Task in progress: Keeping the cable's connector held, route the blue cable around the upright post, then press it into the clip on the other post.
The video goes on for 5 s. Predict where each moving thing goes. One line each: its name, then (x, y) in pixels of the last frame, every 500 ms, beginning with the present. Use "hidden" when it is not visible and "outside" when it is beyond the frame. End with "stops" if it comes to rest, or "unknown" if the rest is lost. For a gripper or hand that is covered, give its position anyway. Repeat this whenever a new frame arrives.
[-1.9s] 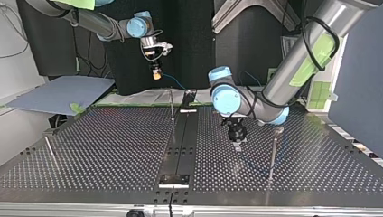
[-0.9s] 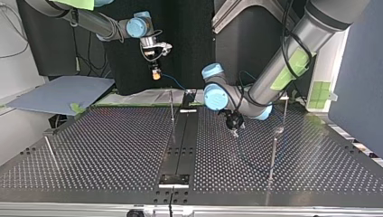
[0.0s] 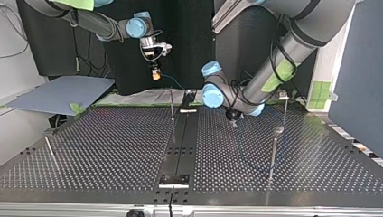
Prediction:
blue cable: (236, 133) (235, 131) (235, 129) (237, 127) (238, 125) (239, 124) (240, 123) (240, 122) (237, 122) stops
robot's left gripper: (237, 121) (232, 118) (228, 117) (221, 112) (211, 105) (200, 98) (187, 91) (182, 90) (185, 93) stops

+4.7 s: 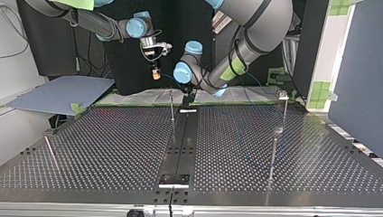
robot's left gripper: (185, 94) (185, 94) (183, 94) (181, 91) (182, 94) (183, 93) (180, 92) (177, 91) (177, 96) (178, 96) (180, 96)
robot's right gripper: (157, 75) (155, 77) (154, 79) (150, 83) (148, 85) (146, 86) (142, 87) (138, 89) (138, 90) stops

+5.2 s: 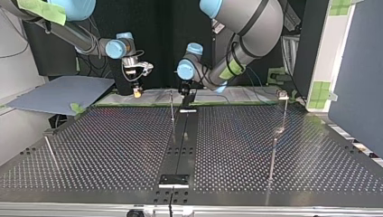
blue cable: (231, 116) (230, 116) (229, 116) (227, 117) (226, 117) (225, 119) (223, 120) (222, 121) stops
robot's left gripper: (182, 96) (181, 103) (184, 107) (181, 105) (183, 103) (185, 107) (188, 110) (188, 112) (188, 113) (188, 111) (189, 106)
robot's right gripper: (138, 93) (137, 94) (136, 95) (137, 95) (136, 96) (133, 100) (130, 103) (128, 106) stops

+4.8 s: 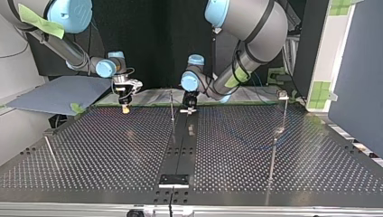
blue cable: (218, 123) (224, 121) (228, 120) (231, 120) stops
robot's left gripper: (189, 109) (184, 103) (178, 100) (177, 91) (174, 92) (175, 91) (172, 90) (175, 90) (181, 85) (186, 80) (193, 73)

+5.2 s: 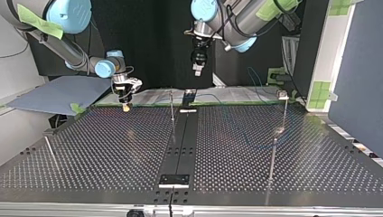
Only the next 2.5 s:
robot's left gripper: (196, 70) (203, 62) (208, 56) stops

